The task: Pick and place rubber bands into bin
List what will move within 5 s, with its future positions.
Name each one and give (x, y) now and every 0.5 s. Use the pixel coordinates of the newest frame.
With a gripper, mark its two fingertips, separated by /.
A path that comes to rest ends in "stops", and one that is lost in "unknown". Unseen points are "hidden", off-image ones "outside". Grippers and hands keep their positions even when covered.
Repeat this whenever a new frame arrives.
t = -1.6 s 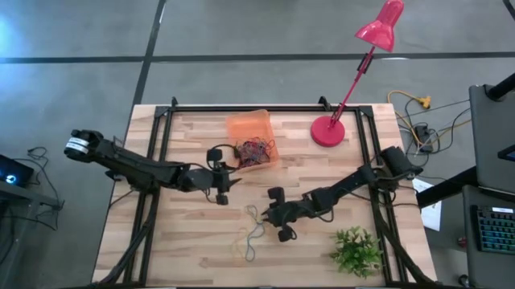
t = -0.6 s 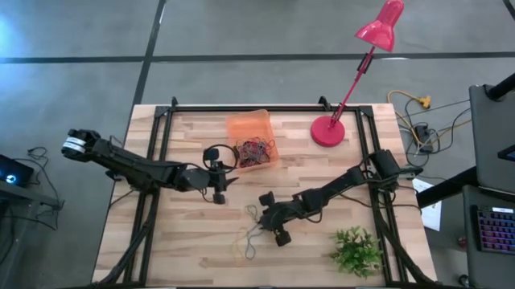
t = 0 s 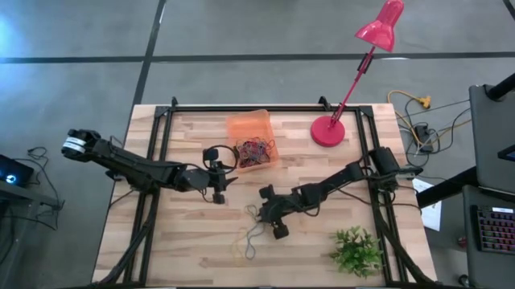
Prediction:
yellow rubber band: (254, 214) (254, 214) (254, 214) (254, 214) (256, 201) (255, 168) (256, 154) (256, 149) stops
robot's left gripper: (236, 168)/(237, 176) (235, 167)/(237, 175) (235, 167)/(237, 175) (235, 167)/(237, 175) (235, 167)/(237, 175) (236, 167)/(237, 175) (236, 167)/(237, 175) (236, 167)/(238, 175) (236, 167)/(238, 175) (241, 198)/(238, 206) (250, 219)/(247, 226)
robot's right gripper: (258, 220)/(257, 217) (260, 219)/(260, 216) (262, 220)/(261, 218) (260, 210)/(260, 210) (258, 193)/(258, 193) (256, 157)/(256, 157) (257, 137)/(257, 137) (255, 140)/(255, 140) (254, 144)/(255, 139) (267, 190)/(265, 183) (282, 206)/(280, 201)

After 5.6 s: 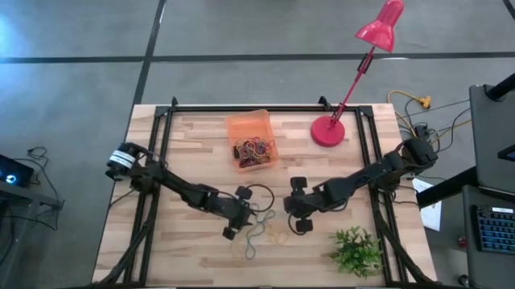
blue-grey rubber band: (253, 241) (253, 241) (253, 241) (253, 241) (253, 241) (253, 242) (254, 243) (253, 223) (250, 174) (252, 151) (255, 148)
robot's left gripper: (256, 216)/(253, 223) (257, 217)/(254, 224) (261, 224)/(257, 231) (262, 228)/(258, 235) (264, 228)/(260, 235) (263, 230)/(261, 234) (264, 232)/(264, 232) (265, 219)/(265, 219) (257, 171)/(257, 171) (252, 140)/(252, 140) (254, 142)/(254, 142)

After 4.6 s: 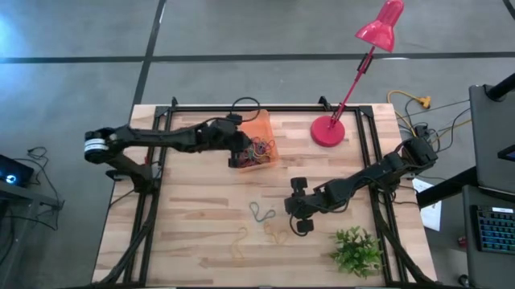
orange rubber band: (276, 234) (276, 234) (276, 234) (276, 234) (276, 234) (276, 234) (275, 233) (275, 232) (275, 230) (275, 223) (272, 195)
robot's left gripper: (252, 141)/(252, 141) (254, 141)/(254, 143) (251, 149)/(251, 156) (241, 189)/(239, 196) (239, 192)/(237, 199) stops
robot's right gripper: (288, 208)/(288, 205) (290, 207)/(289, 204) (283, 208)/(283, 205) (282, 229)/(281, 226) (274, 246)/(270, 239) (272, 246)/(269, 237) (277, 241)/(275, 233) (282, 239)/(280, 233) (284, 235)/(284, 235) (282, 226)/(282, 226) (275, 191)/(275, 191)

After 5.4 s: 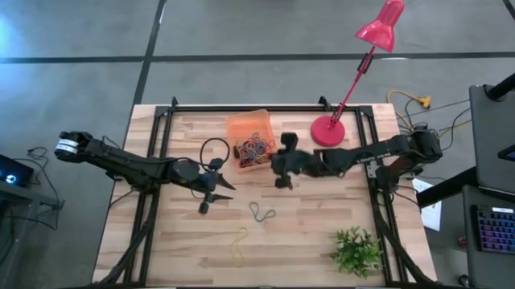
orange rubber band: (266, 160) (262, 147) stops
robot's left gripper: (235, 190)/(233, 197) (235, 190)/(233, 197) (236, 190)/(234, 197) (237, 191)/(235, 198) (238, 210)/(235, 216) (246, 223)/(243, 229) (257, 214)/(254, 220) (256, 208)/(254, 214) (251, 199)/(249, 205) (253, 209)/(251, 215) (253, 209)/(251, 216)
robot's right gripper: (268, 156)/(268, 156) (266, 137)/(266, 137) (266, 142)/(267, 139) (266, 146)/(268, 137) (277, 188)/(276, 179) (281, 212)/(279, 204) (286, 225)/(283, 218) (288, 230)/(286, 223) stops

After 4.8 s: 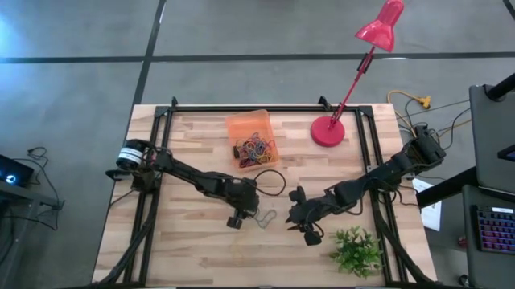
teal rubber band: (263, 217) (263, 216) (266, 218) (266, 218) (266, 210) (262, 187) (257, 158) (253, 149) stops
robot's left gripper: (255, 210)/(253, 216) (254, 209)/(252, 215) (262, 212)/(260, 218) (262, 215)/(262, 215) (262, 205)/(262, 205) (262, 183)/(262, 183) (254, 147)/(254, 147) (247, 137)/(247, 137) (247, 136)/(248, 140) (243, 184)/(242, 188) (241, 230)/(238, 234)

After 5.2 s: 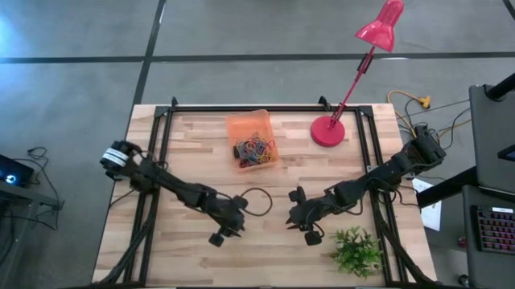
yellow rubber band: (239, 246) (239, 243) (235, 228) (233, 223) stops
robot's left gripper: (244, 232)/(241, 236) (243, 225)/(241, 230) (232, 203)/(232, 208) (235, 209)/(234, 214) (239, 223)/(237, 227) (237, 223)/(234, 227) (236, 220)/(233, 224) (235, 220)/(233, 224) (235, 221)/(233, 226) (235, 223)/(235, 223) (244, 219)/(244, 219)

